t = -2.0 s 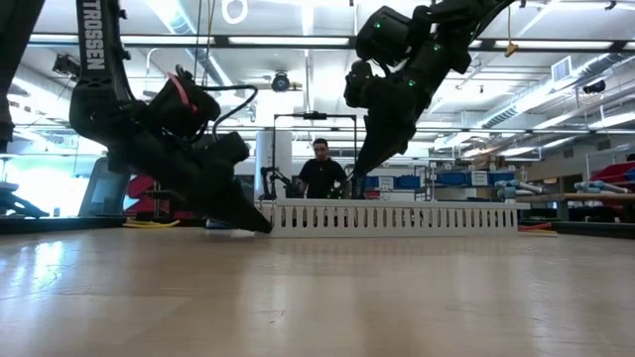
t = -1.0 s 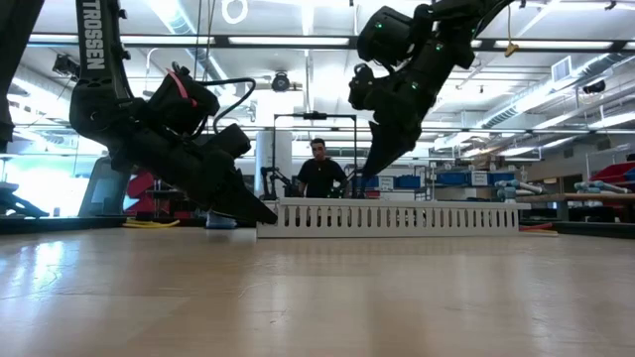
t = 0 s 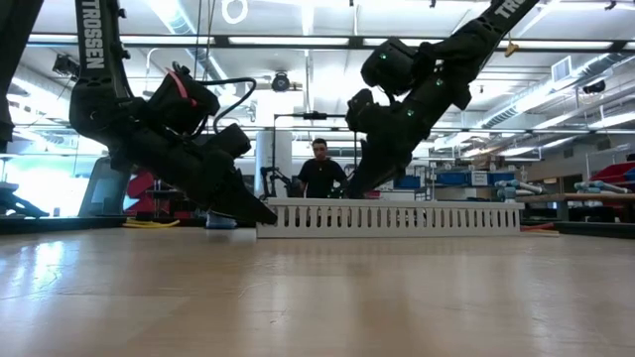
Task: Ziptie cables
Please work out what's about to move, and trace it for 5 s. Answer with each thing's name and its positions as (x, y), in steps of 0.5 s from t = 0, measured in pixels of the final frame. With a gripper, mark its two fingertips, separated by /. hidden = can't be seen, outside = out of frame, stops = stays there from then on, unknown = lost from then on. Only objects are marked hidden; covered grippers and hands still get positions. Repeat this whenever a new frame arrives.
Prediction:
robot's left gripper: (274, 225)/(275, 223) (273, 226)/(274, 224) (273, 226)/(275, 224) (273, 226)/(274, 224) (273, 227)/(273, 225) (257, 218)/(257, 213) (261, 221)/(262, 219) stops
robot's right gripper: (346, 194)/(346, 194) (341, 207)/(341, 207) (338, 190)/(338, 190) (318, 208)/(318, 208) (318, 196)/(318, 196) (320, 197)/(320, 197) (320, 197)/(320, 197) (320, 189)/(320, 189) (343, 204)/(343, 204) (341, 199)/(341, 199) (313, 183)/(313, 183)

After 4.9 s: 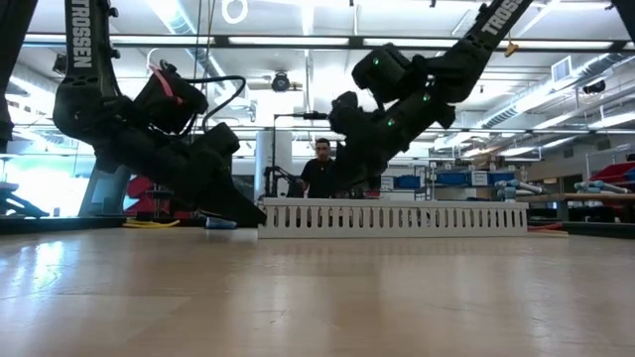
robot's left gripper: (264, 224)/(265, 221) (264, 224)/(265, 221) (270, 194)/(270, 183) (238, 143)/(238, 131) (226, 139)/(225, 125) (222, 145)/(221, 133) (207, 133)/(205, 122) (179, 114)/(172, 101) stops
robot's right gripper: (313, 195)/(313, 195) (323, 168)/(323, 168) (334, 179)/(334, 179) (366, 162)/(366, 162) (412, 160)/(412, 160) (450, 162)/(450, 162) (474, 158)/(474, 158) (486, 114)/(486, 114) (485, 127)/(485, 127) stops

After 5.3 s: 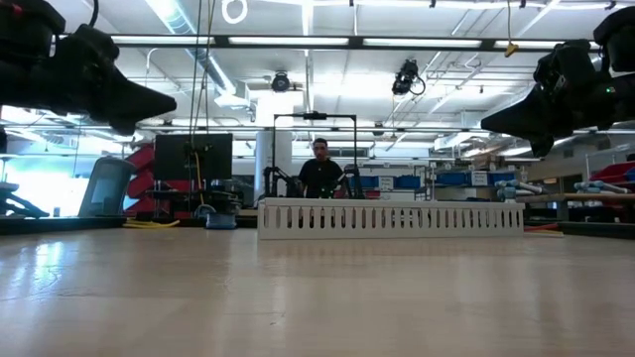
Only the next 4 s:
robot's left gripper: (177, 108)/(174, 103) (171, 89)/(170, 88) stops

